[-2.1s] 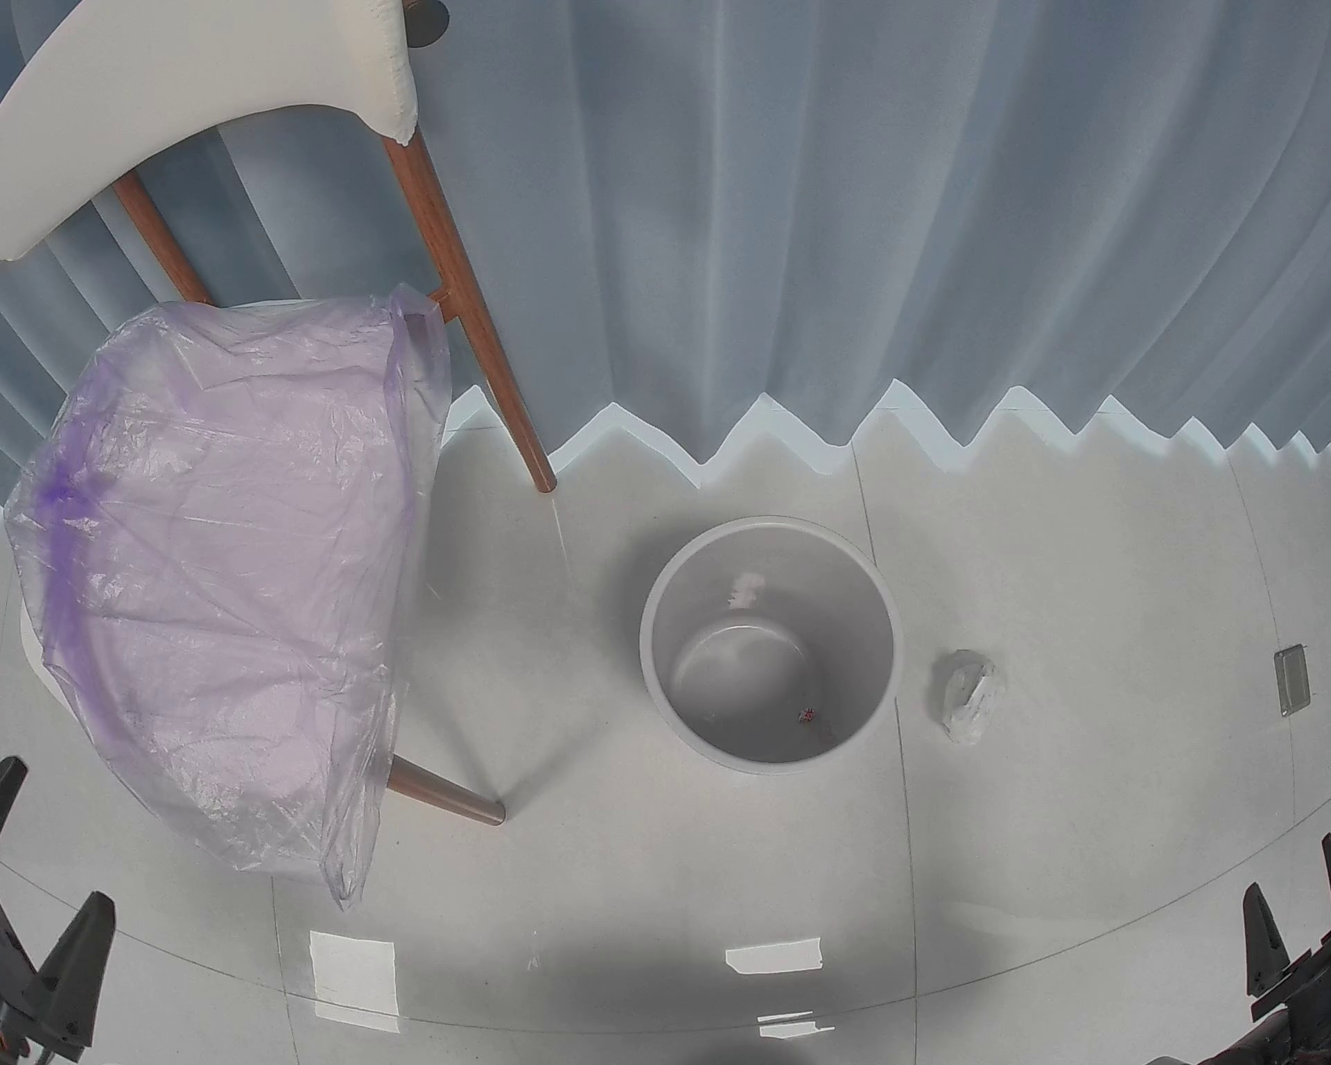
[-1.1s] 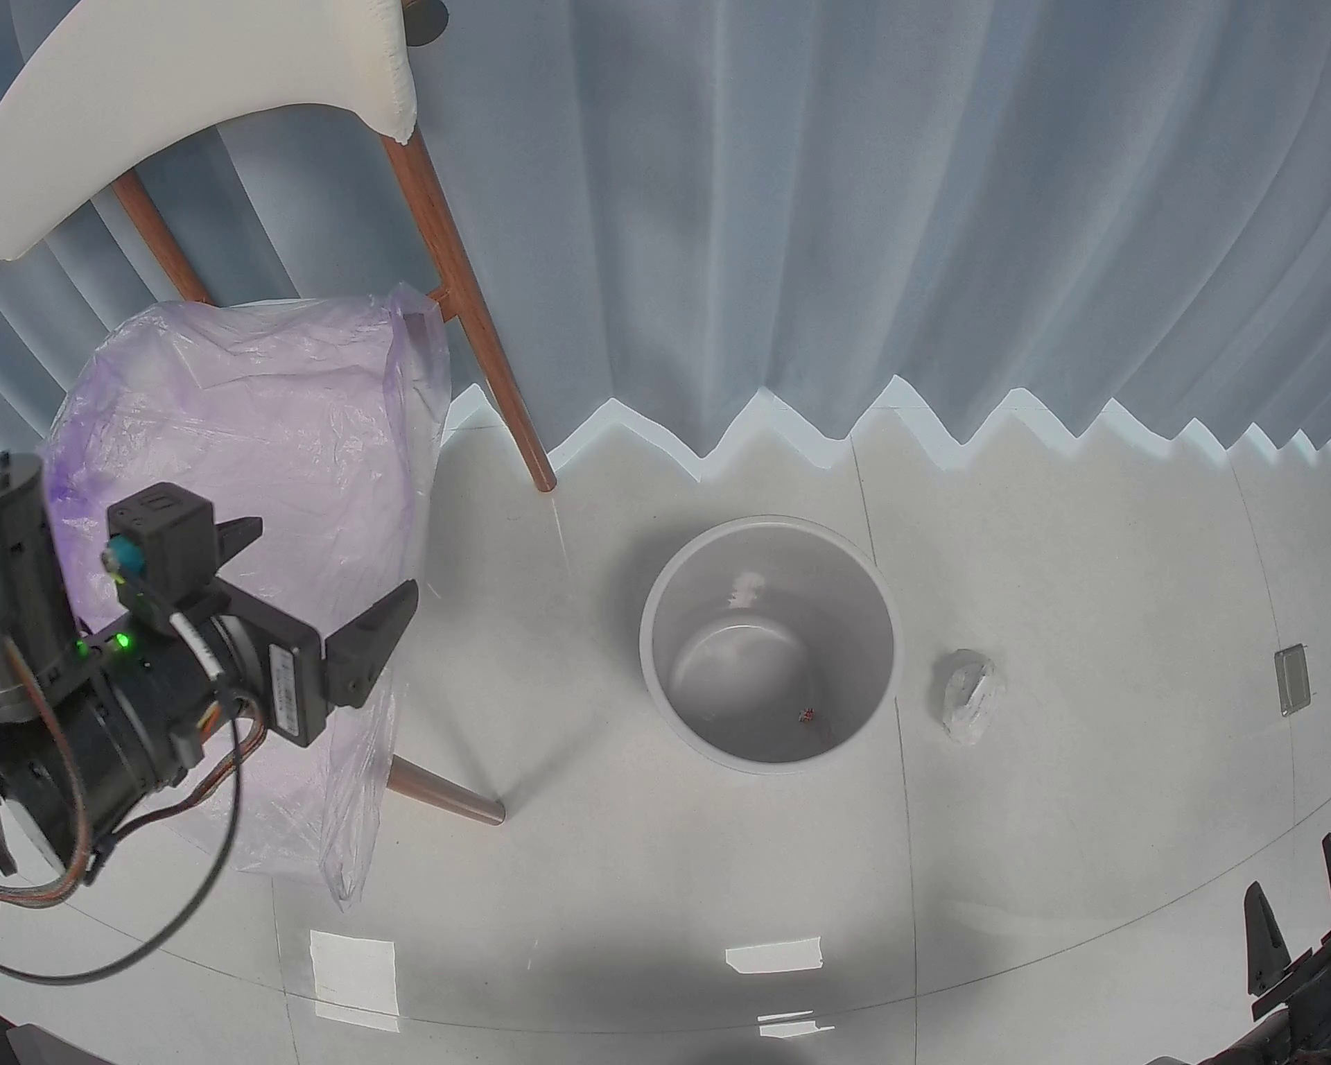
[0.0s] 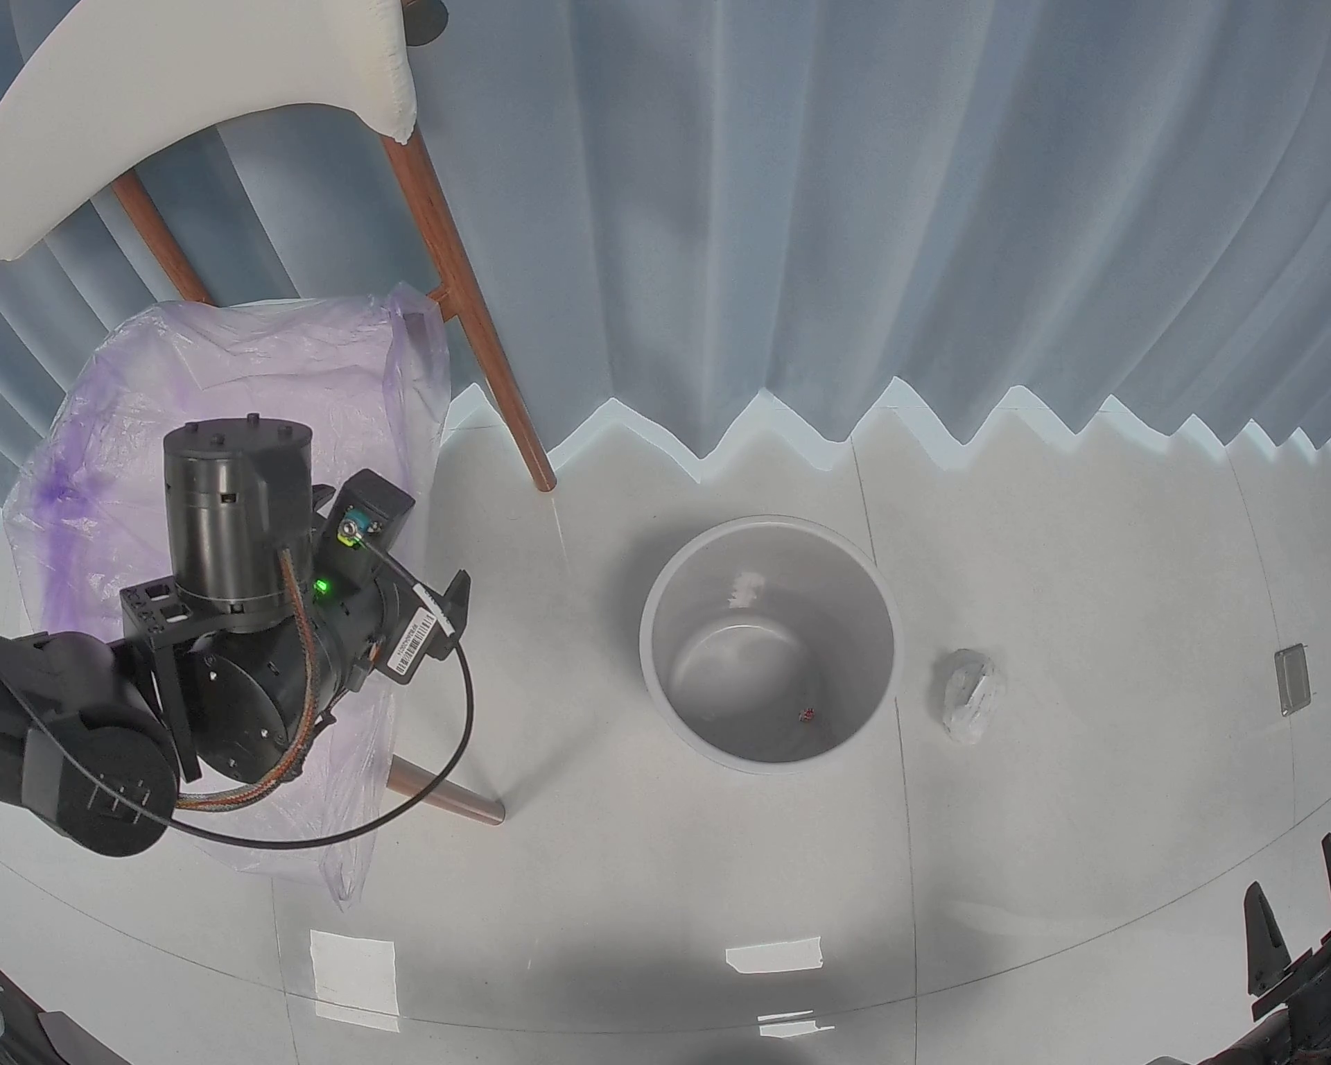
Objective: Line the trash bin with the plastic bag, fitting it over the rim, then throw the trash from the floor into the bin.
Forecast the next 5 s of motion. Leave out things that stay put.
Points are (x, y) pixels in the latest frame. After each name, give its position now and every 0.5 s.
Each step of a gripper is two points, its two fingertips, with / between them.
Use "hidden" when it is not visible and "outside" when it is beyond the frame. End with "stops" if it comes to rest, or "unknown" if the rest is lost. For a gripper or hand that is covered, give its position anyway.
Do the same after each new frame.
purple plastic bag: (241, 574) (248, 576) (260, 577) (274, 578) (379, 611) (575, 647) (750, 715) (854, 669) (835, 631) (829, 614) (815, 607)
robot's left gripper: (333, 497)/(456, 578) (363, 530)/(412, 563) (338, 519)/(347, 524) (329, 531)/(337, 532) (412, 524)/(417, 525) (674, 677)/(680, 684) (934, 592)/(945, 596) (991, 508)/(1000, 509) (845, 564)/(851, 566) (800, 524)/(807, 526) (788, 502)/(796, 503)

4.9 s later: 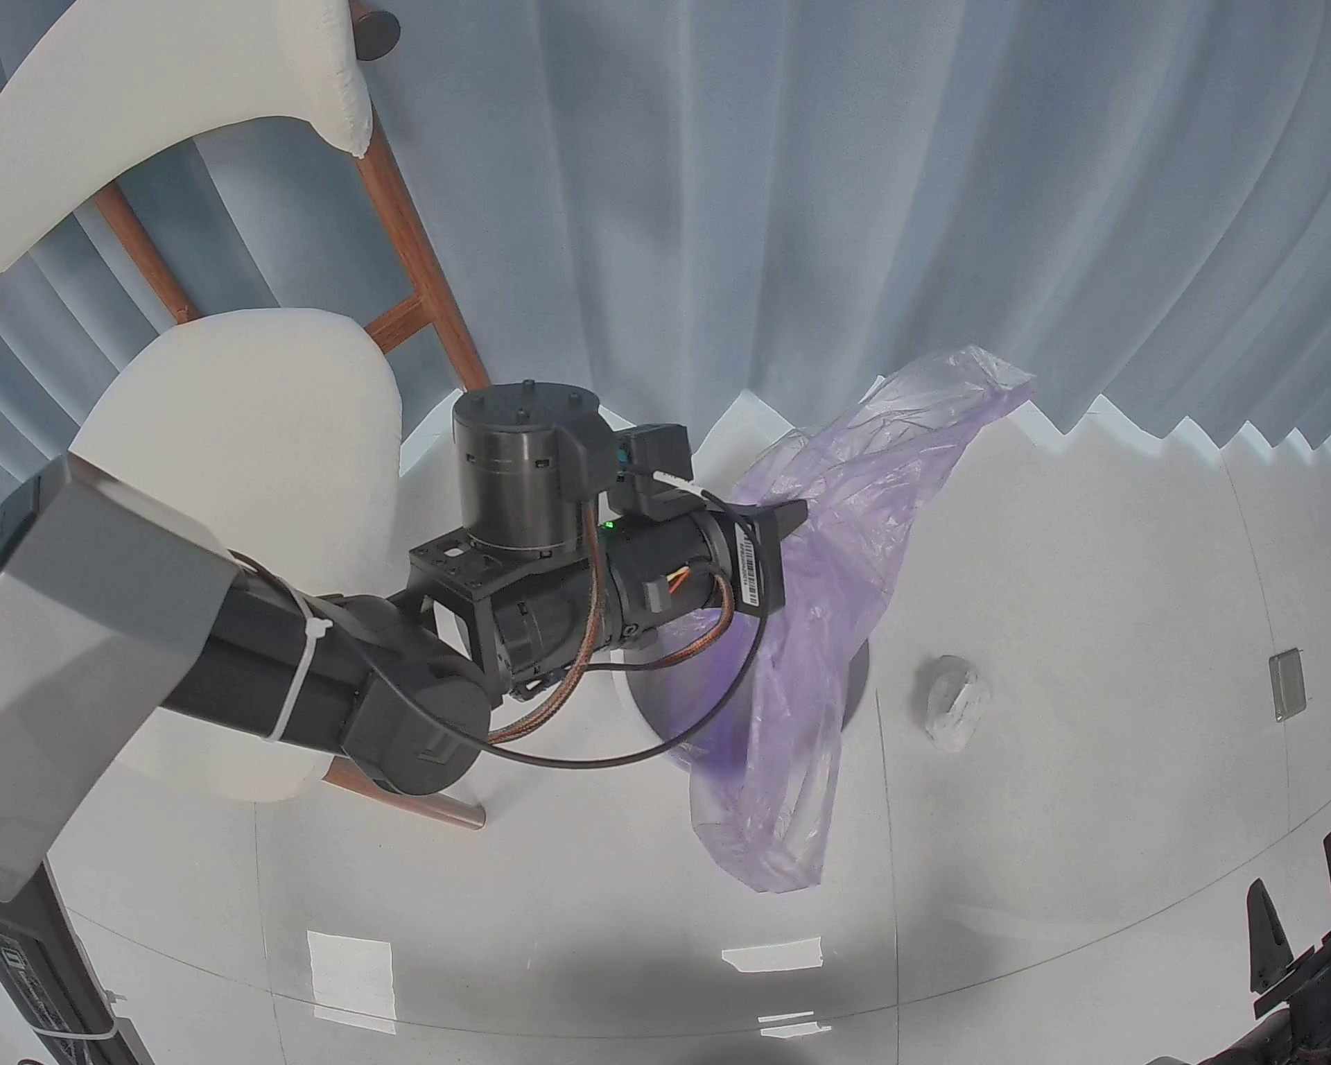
purple plastic bag: (817, 609) (803, 593) (782, 582) (784, 590) (786, 594) (786, 578) (784, 555) (788, 568) (765, 587) (758, 625) (755, 641)
robot's left gripper: (792, 505)/(799, 506) (778, 460)/(786, 461) (710, 482)/(718, 482) (704, 479)/(712, 479) (718, 502)/(726, 503) (718, 509)/(727, 509) (702, 523)/(711, 523) (698, 560)/(706, 561) (673, 574)/(681, 575) (656, 651)/(664, 654) (663, 694)/(670, 698)
robot's right gripper: (1257, 886)/(1326, 844) (1276, 870)/outside (1214, 850)/(1257, 794) (977, 961)/(1032, 881) (758, 961)/(819, 884) (678, 888)/(683, 885) (726, 681)/(731, 680) (703, 688)/(708, 686) (720, 842)/(725, 838) (972, 790)/(975, 788) (954, 511)/(958, 510)

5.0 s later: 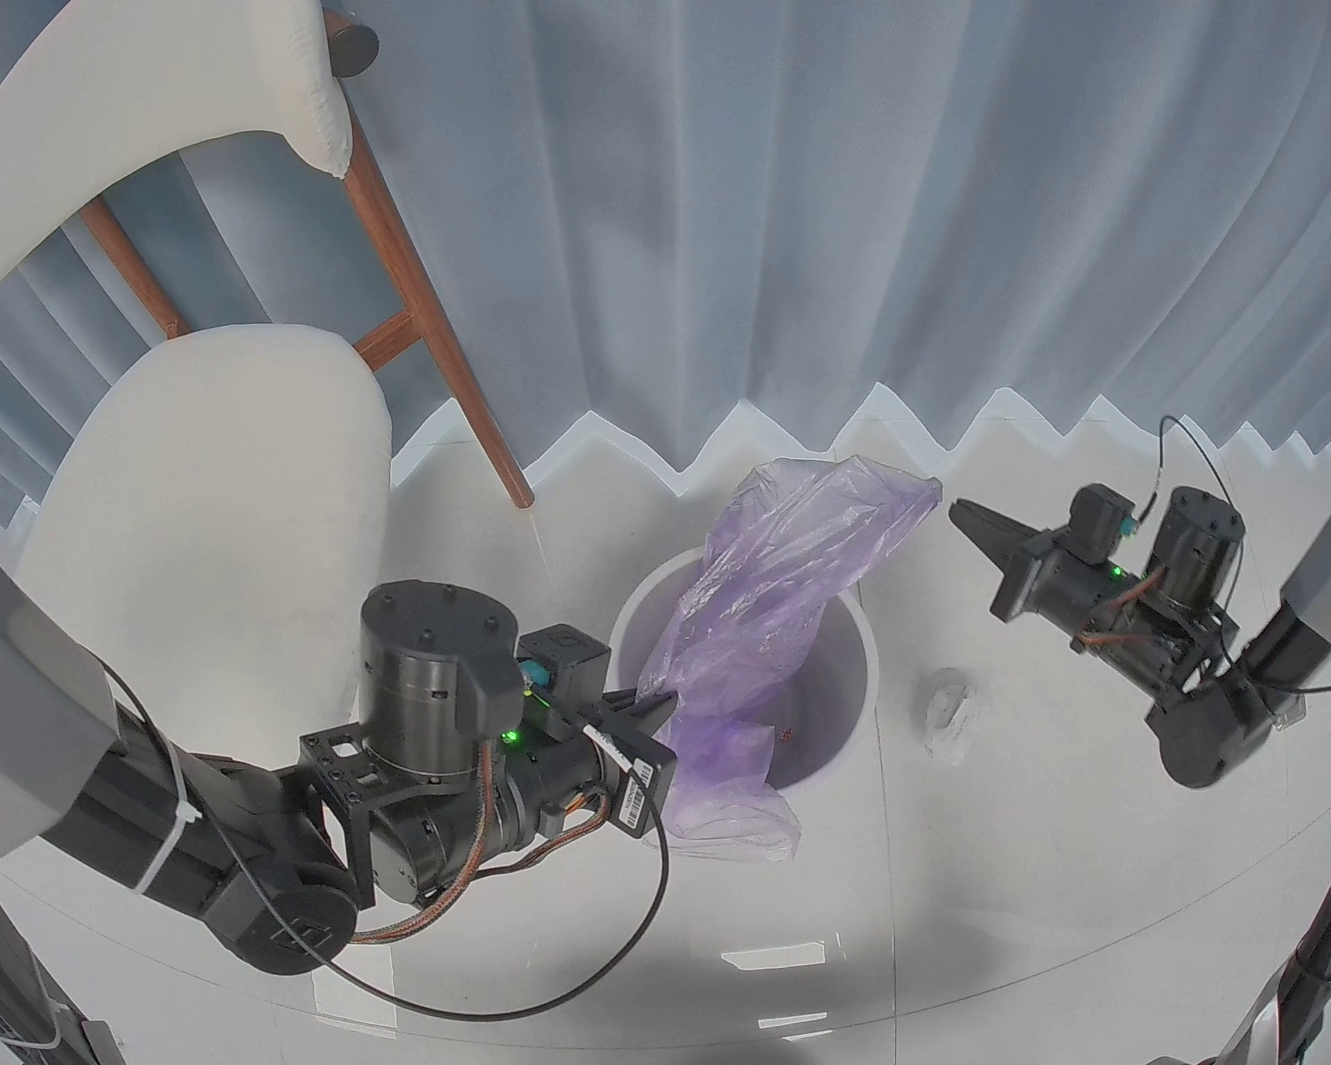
purple plastic bag: (755, 641) (753, 641) (749, 641) (741, 645) (734, 650) (733, 656) (748, 662) stops
robot's left gripper: (663, 694)/(670, 698) (653, 700)/(661, 705) (644, 703)/(652, 707) (635, 695)/(643, 699) (626, 661)/(634, 665) (619, 644)/(627, 647) (657, 646)/(664, 649) (668, 656)/(675, 659) (670, 653)/(677, 655) (664, 643)/(671, 646) (677, 630)/(684, 633)
robot's right gripper: (954, 511)/(958, 510) (865, 450)/(869, 448) (824, 437)/(828, 434) (761, 626)/(765, 623) (766, 653)/(770, 650) (894, 673)/(898, 672) (831, 735)/(875, 752) (781, 616)/(849, 691) (813, 627)/(878, 705) (806, 650)/(874, 723) (779, 625)/(851, 700)

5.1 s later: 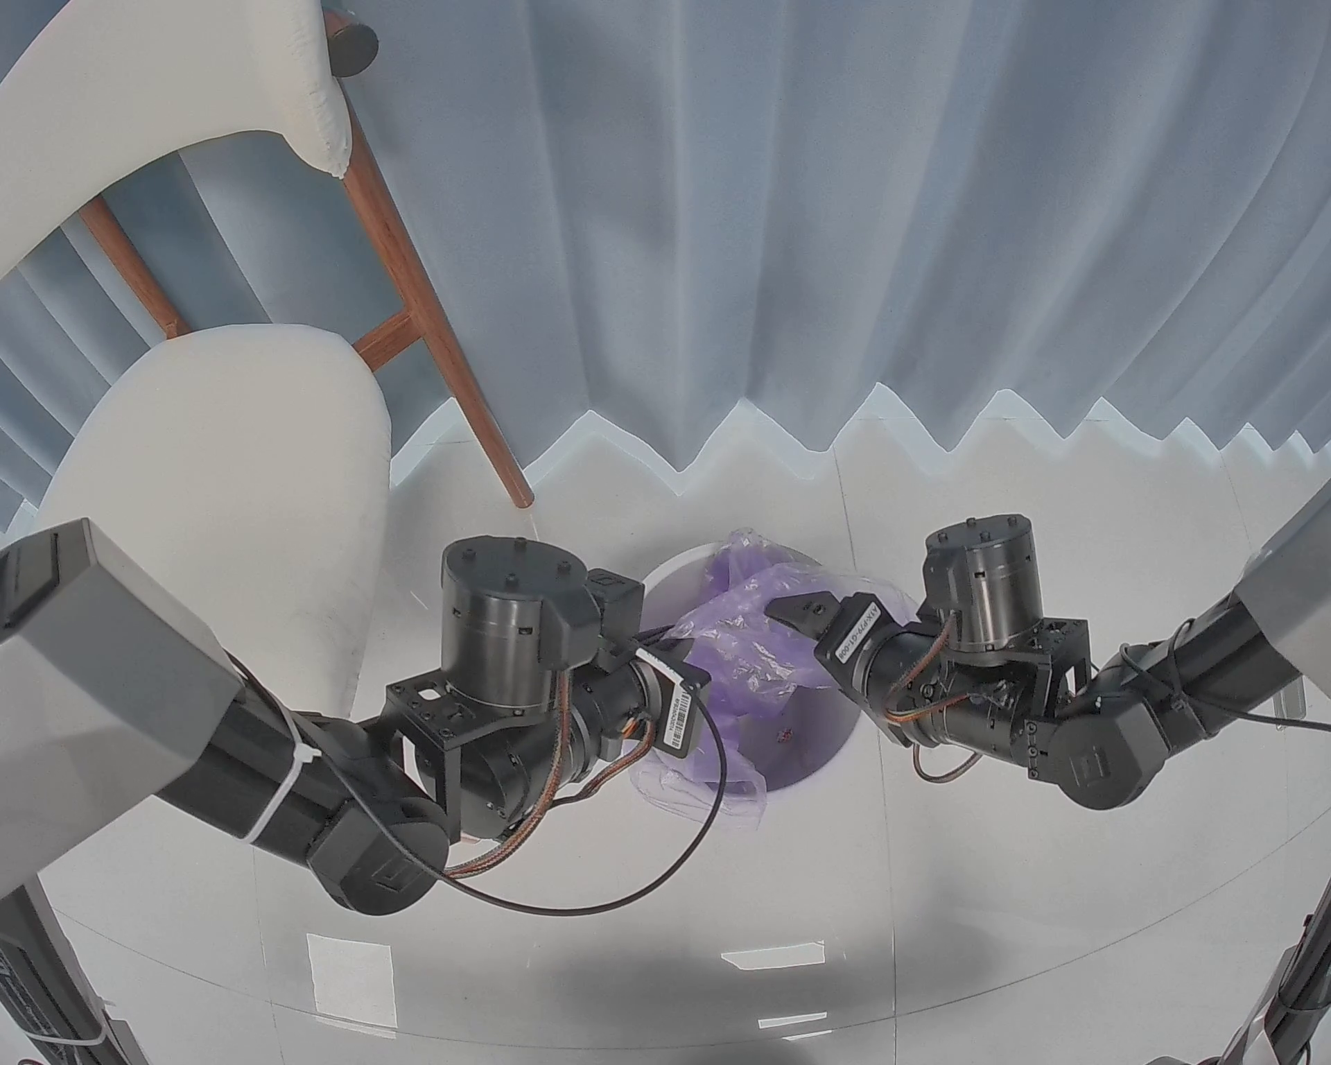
purple plastic bag: (751, 663) (757, 668) (755, 666) (753, 664) (745, 663) (742, 663) (741, 663) (746, 667) (759, 676) (794, 655) (798, 658)
robot's left gripper: (679, 632)/(687, 635) (684, 634)/(691, 637) (682, 640)/(689, 643) (673, 672)/(680, 675) (632, 642)/(737, 688) (516, 623)/(642, 669) (539, 632)/(655, 677) (571, 641)/(596, 650) (631, 649)/(638, 649) (671, 612)/(676, 608) (703, 615)/(707, 610)
robot's right gripper: (774, 613)/(846, 689) (768, 655)/(845, 730) (759, 623)/(834, 701) (798, 659)/(803, 664) (807, 651)/(812, 655) (817, 646)/(822, 651) (823, 641)/(828, 646) (827, 642)/(832, 646) (851, 701)/(856, 703) (905, 678)/(910, 679) (913, 669)/(918, 671)

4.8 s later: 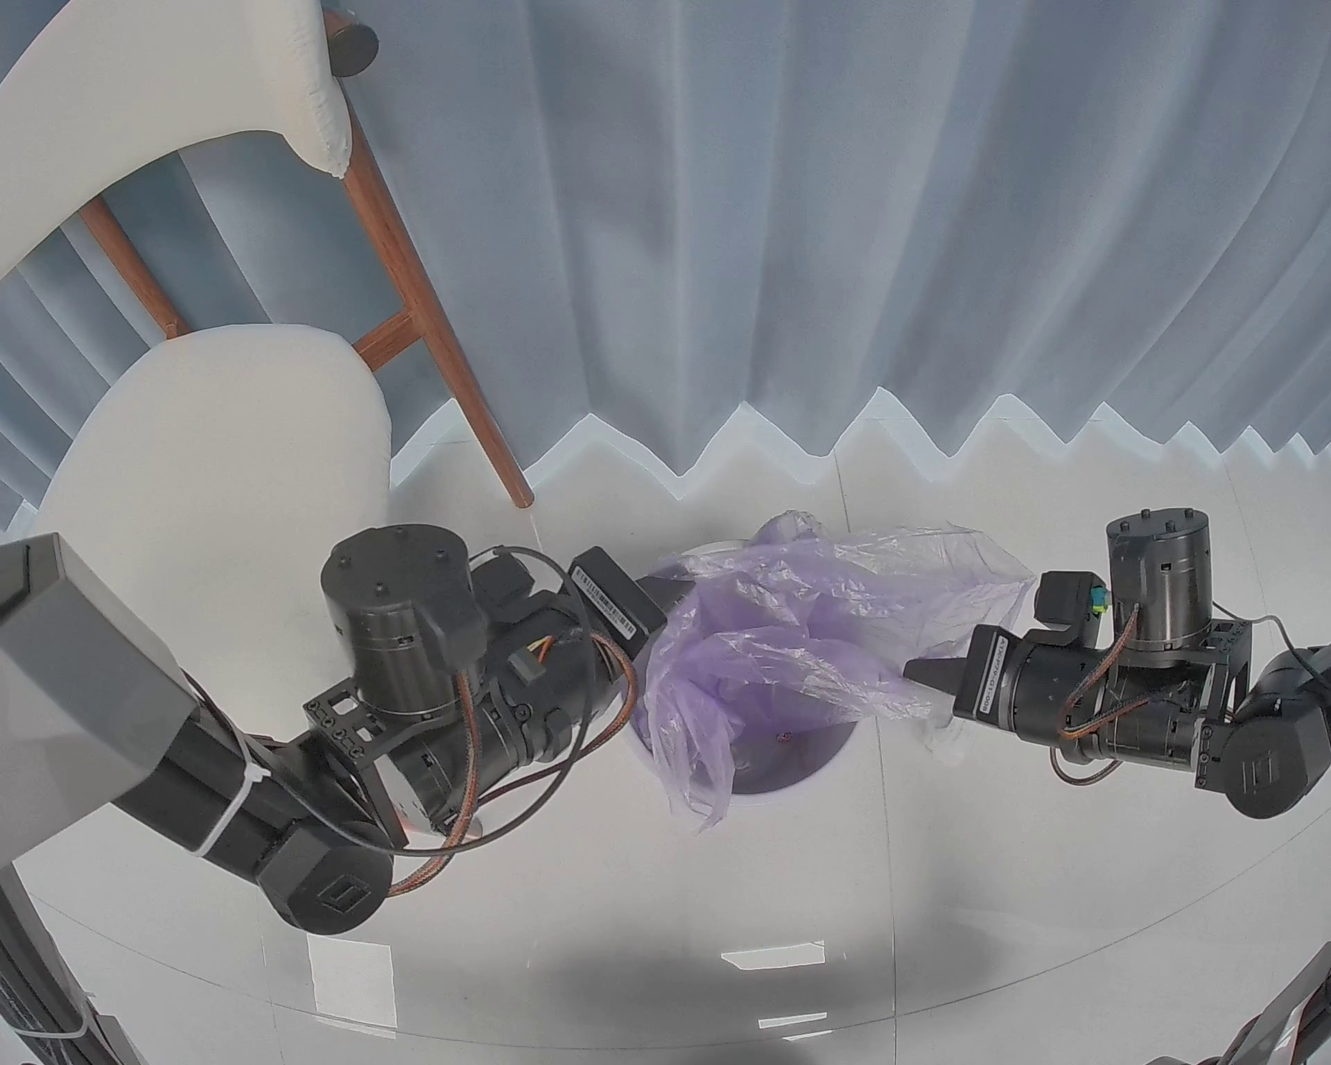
purple plastic bag: (801, 645) (794, 678) (774, 711) (758, 689) (743, 666) (742, 638) (745, 621) stops
robot's left gripper: (685, 577)/(689, 571) (670, 702)/(676, 700) (572, 738)/(578, 740) (550, 678)/(556, 679) (591, 618)/(597, 618) (577, 558)/(583, 556) (571, 574)/(576, 572) (579, 596)/(585, 595) (527, 590)/(626, 565) (514, 591)/(625, 560) (642, 525)/(752, 556)
robot's right gripper: (912, 673)/(917, 675) (910, 666)/(914, 668) (919, 734)/(924, 733) (943, 669)/(947, 668) (911, 588)/(915, 587) (894, 537)/(898, 538) (906, 559)/(910, 559) (896, 568)/(904, 569) (894, 568)/(964, 586) (938, 537)/(1003, 580) (974, 526)/(1032, 585)

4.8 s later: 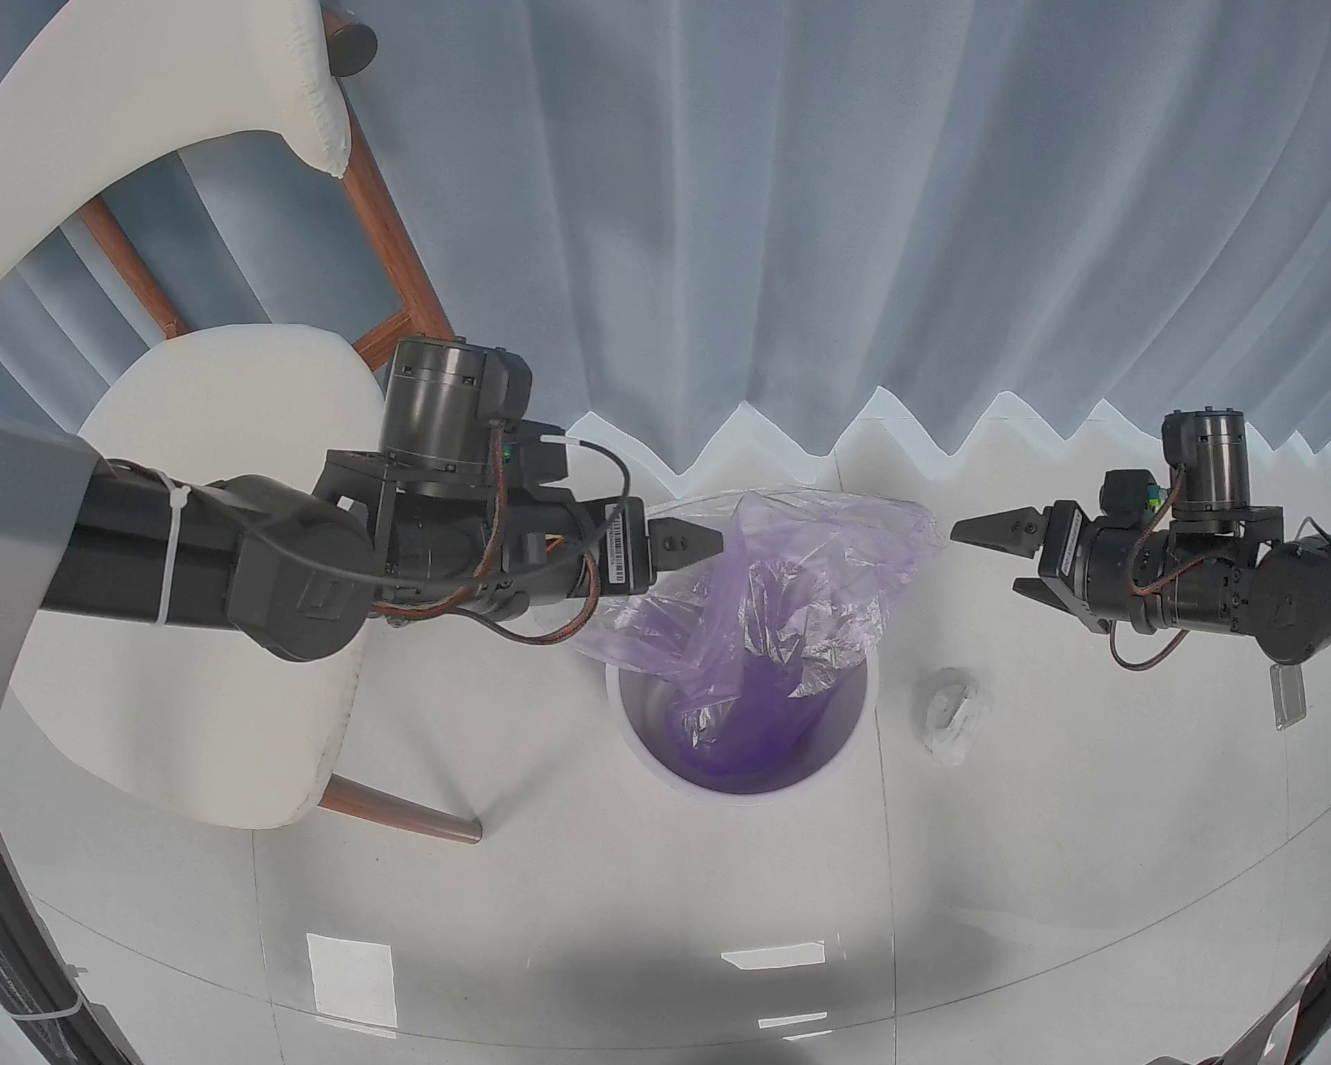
purple plastic bag: (749, 620) (752, 622) (756, 624) (757, 644) (757, 670) (757, 678) (762, 691) (767, 705) stops
robot's left gripper: (601, 551)/(716, 543) (693, 534)/(793, 573) (741, 626)/(746, 629) (763, 849)/(766, 854) (776, 882)/(779, 888) (789, 876)/(792, 881) (815, 885)/(817, 890) (813, 882)/(816, 887) (791, 857)/(840, 929) (775, 852)/(835, 941) (746, 848)/(822, 952)
robot's right gripper: (959, 540)/(1020, 592) (1007, 498)/(1061, 564) (1025, 490)/(1076, 559) (1012, 523)/(1066, 586) (950, 593)/(1024, 605) (935, 614)/(958, 615) (959, 643)/(963, 643) (947, 655)/(951, 656) (941, 650)/(948, 651) (919, 660)/(987, 672) (953, 654)/(1019, 665)

